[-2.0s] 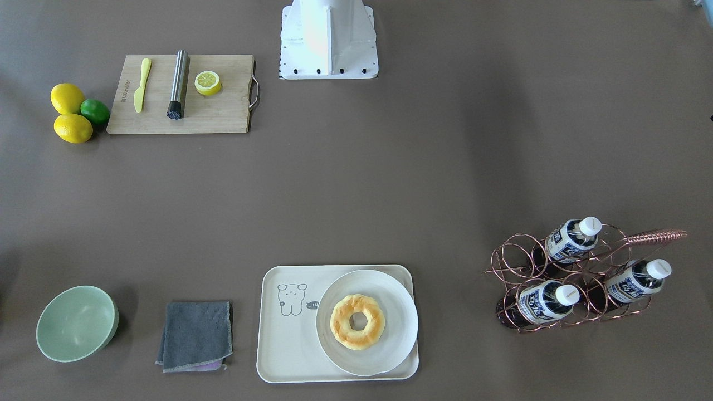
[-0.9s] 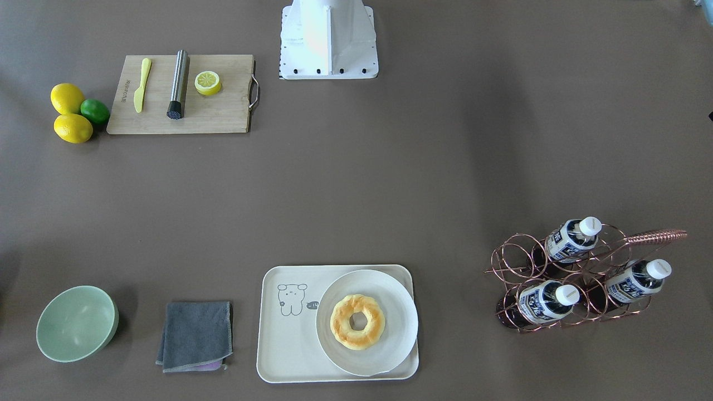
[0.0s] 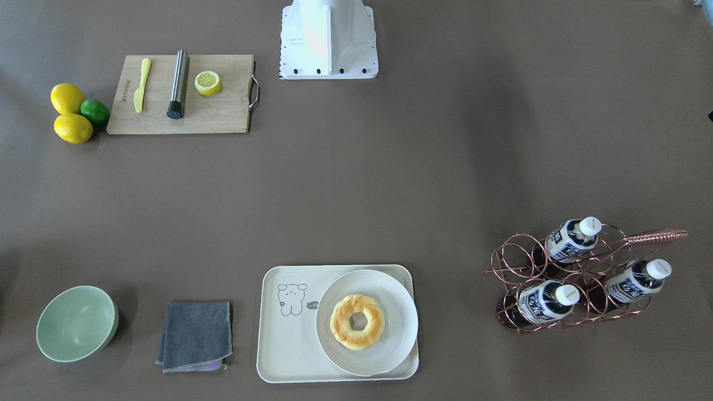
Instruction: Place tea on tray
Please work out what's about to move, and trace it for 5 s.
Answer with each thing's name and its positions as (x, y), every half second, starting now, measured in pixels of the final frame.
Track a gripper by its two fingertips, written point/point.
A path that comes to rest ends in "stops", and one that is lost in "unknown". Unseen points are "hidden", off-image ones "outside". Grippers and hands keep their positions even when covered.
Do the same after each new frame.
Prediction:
robot's left gripper: outside outside/(710, 115) outside/(707, 114) outside/(705, 116) outside/(703, 117) outside/(679, 134) (692, 167)/(645, 161) (651, 197)/(603, 192) (628, 216)/(582, 212) (622, 225)/(576, 221) (611, 230)/(566, 226)

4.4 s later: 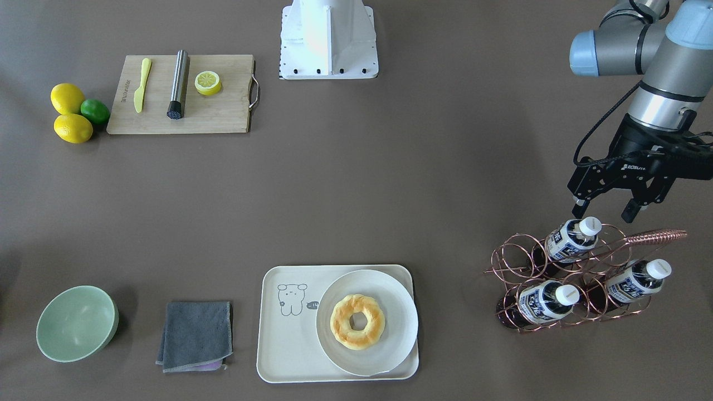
dark tea bottle with white cap: (566, 244) (565, 244) (564, 245) (565, 244) (582, 228) (540, 205) (481, 179) (422, 153) (389, 146) (360, 140) (337, 135)
robot's left gripper: (624, 222)/(578, 218) (615, 229)/(569, 225) (598, 232)/(571, 229) (596, 224)/(578, 223) (640, 197)/(621, 196) (630, 162)/(609, 160) (511, 129)/(491, 129) (396, 122)/(378, 123) (357, 115)/(340, 116) (349, 112)/(333, 113) (345, 110)/(329, 111)

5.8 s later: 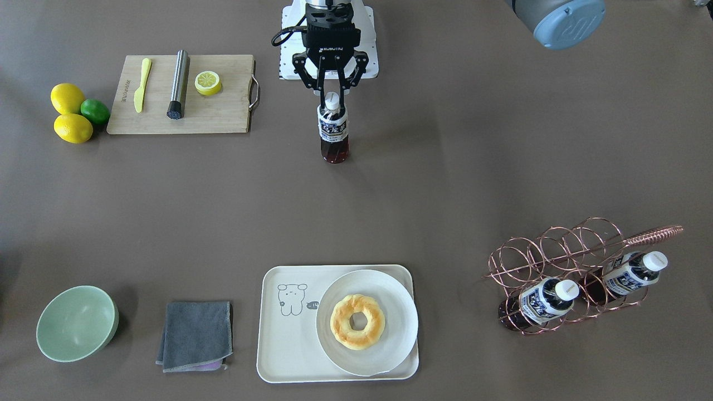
robot's left gripper: (341, 106)/(326, 107) (342, 105)/(324, 106) (354, 94)/(310, 94) (406, 104)/(358, 103) (477, 117)/(427, 114) (537, 132)/(486, 128) (588, 142)/(538, 134) (591, 147)/(542, 139) stops
robot's right gripper: outside outside outside (63, 144)/(21, 154) (203, 135)/(162, 138) (309, 99)/(264, 101) (351, 98)/(307, 99) (352, 98)/(313, 98) (354, 100)/(318, 100) (355, 106)/(321, 107) (355, 105)/(322, 106)

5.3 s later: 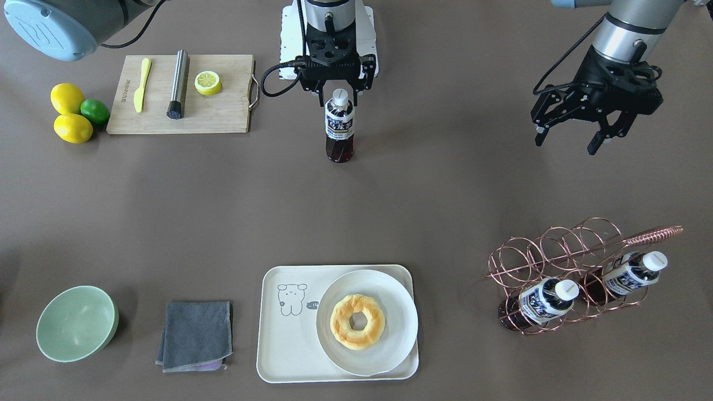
dark tea bottle with white cap: (340, 128) (340, 127) (340, 126) (331, 154) (306, 231) (285, 289) (268, 329) (274, 325) (282, 318) stops
robot's left gripper: (589, 151)/(540, 143) (589, 151)/(540, 143) (588, 150)/(539, 142) (586, 150)/(538, 144) (586, 148)/(538, 142) (586, 147)/(538, 141) (587, 146)/(539, 141) (588, 145)/(540, 140) (587, 144)/(540, 140) (586, 140)/(539, 134) (638, 132)/(590, 127)
robot's right gripper: (354, 104)/(324, 105) (350, 103)/(331, 104) (351, 99)/(335, 99) (324, 139)/(305, 140) (298, 254)/(277, 255) (262, 321)/(240, 322) (277, 321)/(255, 323) (289, 311)/(269, 312) (297, 309)/(260, 312) (273, 302)/(212, 308) (120, 237)/(57, 246)

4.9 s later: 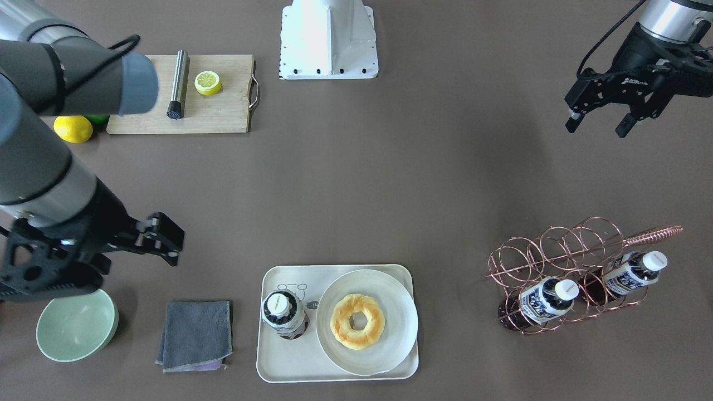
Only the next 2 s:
robot's left gripper: (619, 134)/(572, 129) (684, 127)/(636, 121) outside/(676, 122) outside/(702, 121) outside/(705, 118)
robot's right gripper: (160, 257)/(96, 266) (21, 194)/outside outside outside outside

